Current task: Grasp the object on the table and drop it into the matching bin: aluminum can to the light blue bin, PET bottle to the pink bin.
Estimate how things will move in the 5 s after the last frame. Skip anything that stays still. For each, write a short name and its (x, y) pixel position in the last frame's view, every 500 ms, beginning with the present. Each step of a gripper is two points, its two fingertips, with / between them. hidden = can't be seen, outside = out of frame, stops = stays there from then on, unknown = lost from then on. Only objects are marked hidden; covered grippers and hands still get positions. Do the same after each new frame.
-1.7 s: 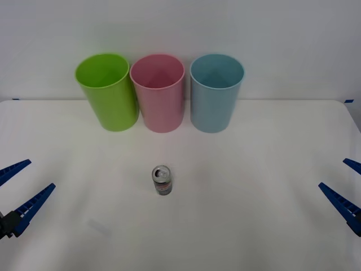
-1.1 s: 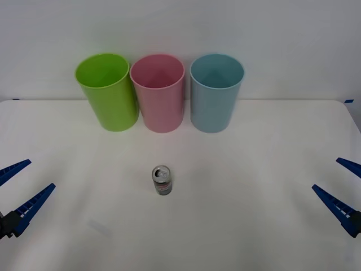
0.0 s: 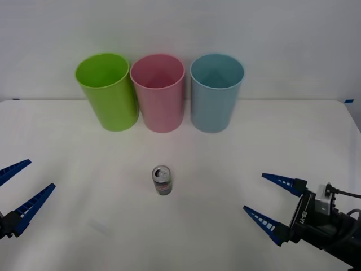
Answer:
aluminum drink can: (162, 180) (162, 180) (162, 180) (162, 180) (162, 180) (163, 180) (163, 180) (167, 178) (185, 170) (203, 162) (235, 146)
robot's right gripper: (247, 205)/(264, 176) (213, 203)/(231, 172) (188, 197)/(206, 167) (171, 192)/(190, 164) (158, 192)/(177, 164) (150, 191)/(169, 163) (151, 188)/(166, 167) (158, 178)/(159, 176) (161, 172)/(162, 171) (194, 159)/(195, 158) (226, 141)/(227, 140)

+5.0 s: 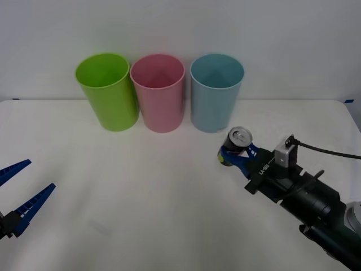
aluminum drink can: (235, 146) (257, 121) (250, 93) (241, 64) (233, 47) (228, 63) (223, 77) hidden hidden hidden hidden
robot's right gripper: (226, 141)/(227, 140) (248, 116)/(250, 115) (263, 78)/(264, 77) (240, 46)/(241, 45) (225, 36)/(227, 35) (224, 36)/(226, 36) (214, 39)/(237, 33) (215, 49)/(243, 38) (232, 74)/(259, 59) (254, 128)/(279, 107) (271, 175)/(294, 147)

